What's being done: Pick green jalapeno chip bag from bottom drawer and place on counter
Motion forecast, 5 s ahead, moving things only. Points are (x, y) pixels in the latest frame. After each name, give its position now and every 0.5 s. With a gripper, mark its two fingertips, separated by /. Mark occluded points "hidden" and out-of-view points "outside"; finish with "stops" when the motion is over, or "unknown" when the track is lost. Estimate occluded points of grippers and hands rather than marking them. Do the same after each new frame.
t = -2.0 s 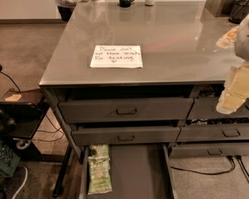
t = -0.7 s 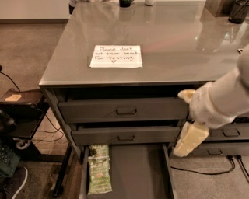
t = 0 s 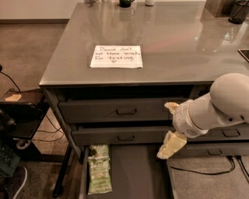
white gripper with yellow fingers: (160, 157)/(165, 105) (158, 159)/(164, 109) (146, 166)/(153, 119) (134, 171)/(140, 129) (126, 175)/(131, 136) (126, 177)/(132, 139) (128, 182)/(133, 144) (124, 187)/(129, 152) (119, 191)/(124, 158) (117, 191)/(123, 158) (113, 189)/(119, 157)

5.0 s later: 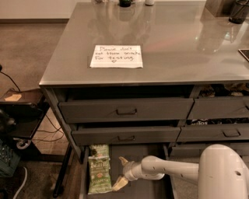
green jalapeno chip bag: (100, 175) (100, 175) (100, 175) (100, 175) (100, 175) (100, 175) (100, 176) (99, 174) (100, 174) (102, 173) (108, 171)
white gripper with yellow fingers: (113, 189)/(119, 157) (109, 186)/(114, 156) (107, 183)/(112, 154) (107, 181)/(113, 153) (107, 180)/(113, 153) (104, 180)/(111, 155) (102, 179)/(109, 157) (101, 176)/(105, 161) (102, 175)/(105, 164) (104, 175)/(107, 167) (110, 175)/(112, 166)

